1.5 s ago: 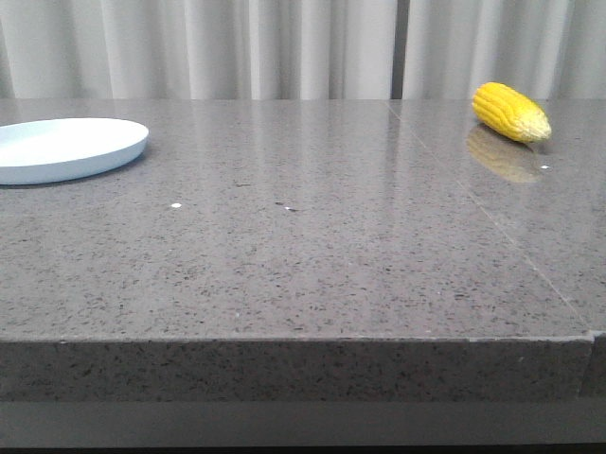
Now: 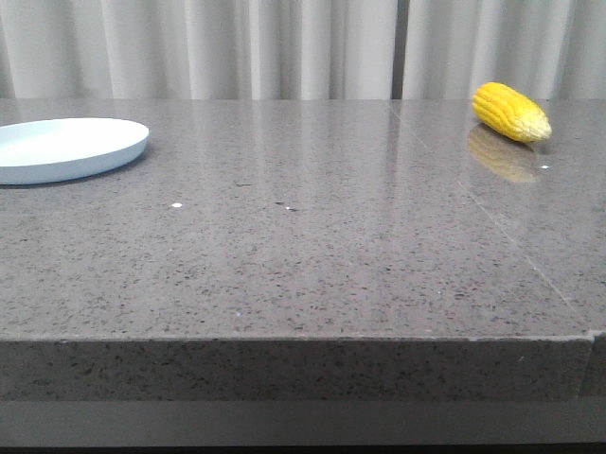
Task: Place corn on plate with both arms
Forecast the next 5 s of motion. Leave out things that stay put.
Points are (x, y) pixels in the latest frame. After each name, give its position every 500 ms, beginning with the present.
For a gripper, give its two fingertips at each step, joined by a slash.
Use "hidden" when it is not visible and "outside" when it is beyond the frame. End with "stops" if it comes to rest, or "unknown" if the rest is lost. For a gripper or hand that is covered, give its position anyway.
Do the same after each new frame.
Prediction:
light blue plate: (53, 150) (53, 150) (53, 150) (53, 150) (53, 150) (53, 150) (53, 150) (53, 149) (81, 135) (202, 114) (295, 165)
robot's left gripper: outside outside outside outside outside outside outside outside outside (130, 40)/(131, 40) (221, 101)/(223, 101)

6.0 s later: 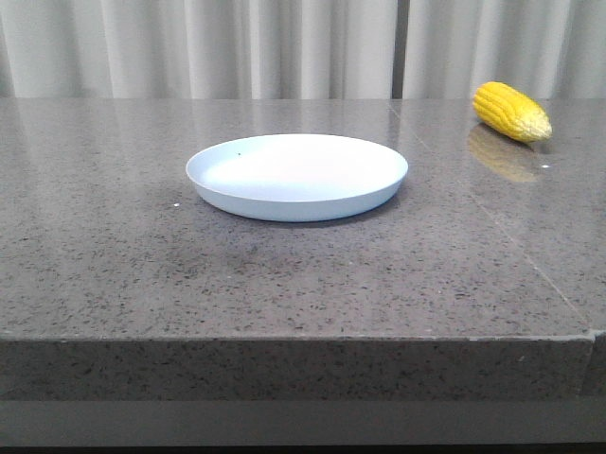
yellow corn cob: (511, 113) (511, 113) (511, 113) (511, 113) (511, 113) (511, 113) (511, 113) (493, 85) (461, 39) (402, 7) (317, 82)
robot's right gripper: outside outside outside outside outside (571, 34)/outside (501, 84)/(552, 82) (484, 122)/(529, 121) (499, 84)/(534, 85) (372, 23)/(409, 26) (294, 113)/(333, 114)

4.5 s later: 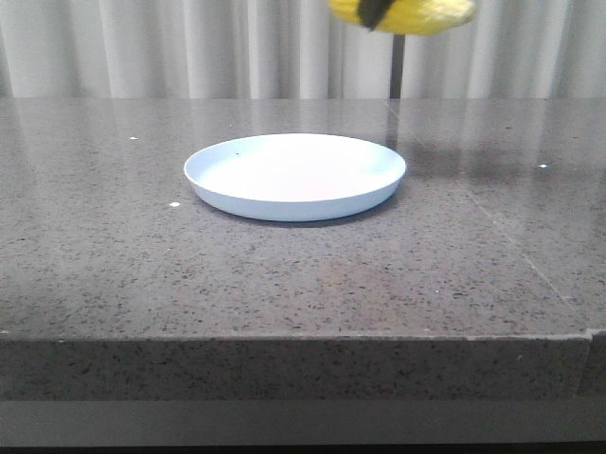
yellow corn cob: (401, 8) (317, 82) (310, 88) (307, 114) (305, 139) (304, 145) stops
robot's right gripper: (371, 24)/(408, 27) (294, 113)/(333, 114) (287, 122)/(325, 123) (278, 157)/(336, 154) (334, 10)/(400, 9) outside outside outside outside outside outside

